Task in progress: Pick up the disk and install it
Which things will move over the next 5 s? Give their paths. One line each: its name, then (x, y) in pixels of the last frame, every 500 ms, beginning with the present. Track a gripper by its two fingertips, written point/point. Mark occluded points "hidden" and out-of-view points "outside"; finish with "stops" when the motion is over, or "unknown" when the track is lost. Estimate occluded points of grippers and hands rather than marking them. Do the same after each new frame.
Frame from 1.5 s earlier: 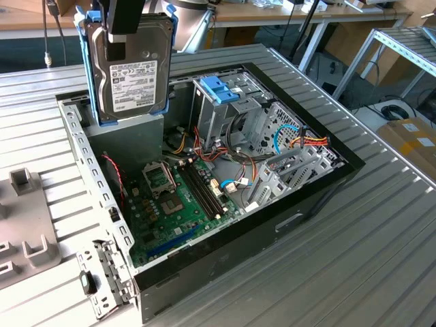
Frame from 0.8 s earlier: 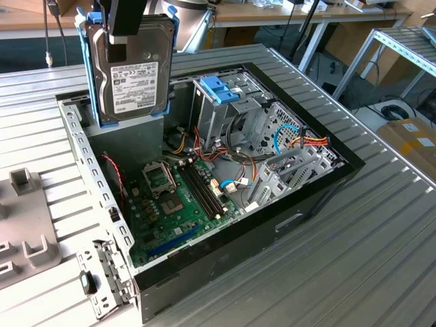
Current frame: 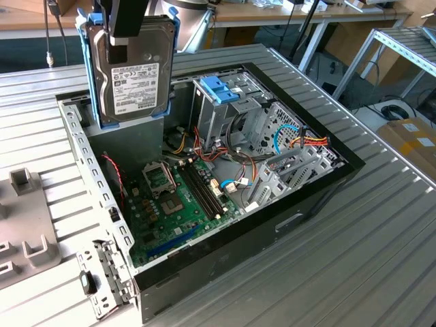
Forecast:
hard disk in blue caddy: (130, 71) (131, 72) (131, 73) (132, 74) (133, 75) (133, 76) (134, 77) (134, 79) (135, 80) stops
gripper: (113, 51)/(121, 64) (113, 52)/(121, 64) (114, 53)/(122, 65) (115, 54)/(122, 66) (115, 55)/(123, 67) (116, 56)/(124, 69) (117, 57)/(125, 70) (117, 58)/(126, 71) (118, 59)/(127, 72) stops

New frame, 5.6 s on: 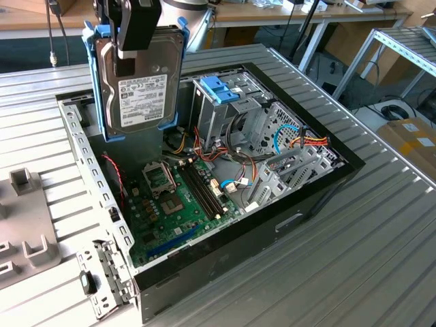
hard disk in blue caddy: (137, 83) (138, 84) (138, 84) (139, 86) (140, 87) (140, 88) (141, 89) (142, 91) (143, 93) stops
gripper: (120, 63)/(129, 76) (121, 64)/(129, 77) (122, 65)/(130, 78) (122, 66)/(131, 80) (123, 67)/(132, 81) (124, 68)/(132, 82) (125, 69)/(133, 83) (126, 71)/(135, 85) (127, 73)/(136, 87) (128, 75)/(137, 89) (129, 77)/(138, 91)

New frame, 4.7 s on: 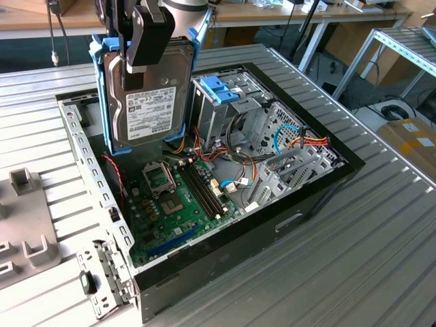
hard disk in blue caddy: (144, 95) (145, 96) (147, 97) (147, 99) (148, 100) (149, 101) (150, 102) (151, 104) (152, 105) (154, 107) (155, 109)
gripper: (128, 75)/(137, 90) (129, 77)/(139, 92) (130, 78)/(140, 93) (131, 80)/(140, 94) (132, 81)/(141, 96) (133, 82)/(142, 97) (134, 84)/(143, 99) (134, 85)/(144, 100) (135, 86)/(145, 101) (136, 88)/(146, 103) (137, 89)/(147, 105)

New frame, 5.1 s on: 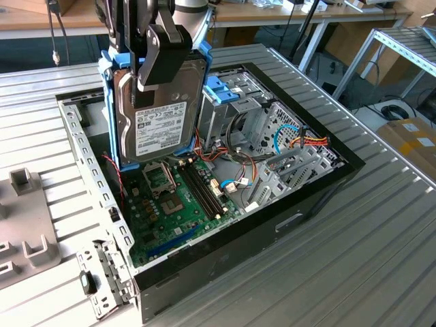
hard disk in blue caddy: (155, 109) (158, 113) (163, 120) (168, 126) (169, 128) (172, 131) (174, 133) (177, 136) (178, 138) (180, 137) (183, 136)
gripper: (138, 90)/(148, 105) (140, 94)/(150, 109) (145, 101)/(155, 118) (150, 109)/(161, 126) (152, 111)/(163, 129) (153, 114)/(165, 132) (155, 117)/(167, 135) (158, 121)/(170, 139) (159, 122)/(171, 141) (160, 122)/(172, 141) (165, 121)/(177, 139)

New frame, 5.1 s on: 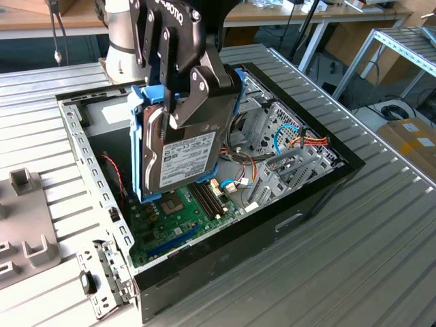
hard disk in blue caddy: (184, 136) (187, 135) (189, 135) (190, 134) (192, 134) (194, 134) (196, 134) (197, 133) (199, 133) stops
gripper: (165, 121)/(177, 139) (168, 120)/(180, 138) (170, 120)/(182, 138) (172, 119)/(184, 137) (174, 119)/(186, 137) (175, 118)/(187, 136) (177, 118)/(189, 136) (178, 118)/(191, 135) (180, 117)/(193, 135) (182, 117)/(195, 134) (184, 117)/(196, 134)

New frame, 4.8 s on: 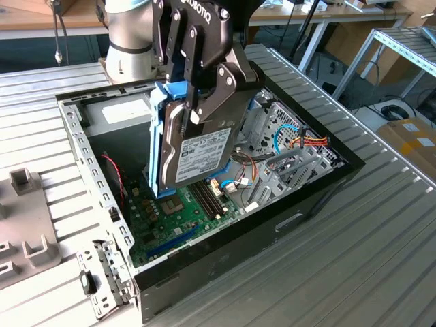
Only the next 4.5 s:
hard disk in blue caddy: (202, 132) (203, 132) (204, 131) (206, 131) (207, 131) (208, 130) (209, 130) stops
gripper: (183, 117)/(196, 134) (185, 116)/(197, 134) (186, 116)/(199, 133) (188, 116)/(200, 133) (189, 116)/(202, 133) (191, 115)/(203, 132) (192, 115)/(205, 132) (193, 115)/(206, 132) stops

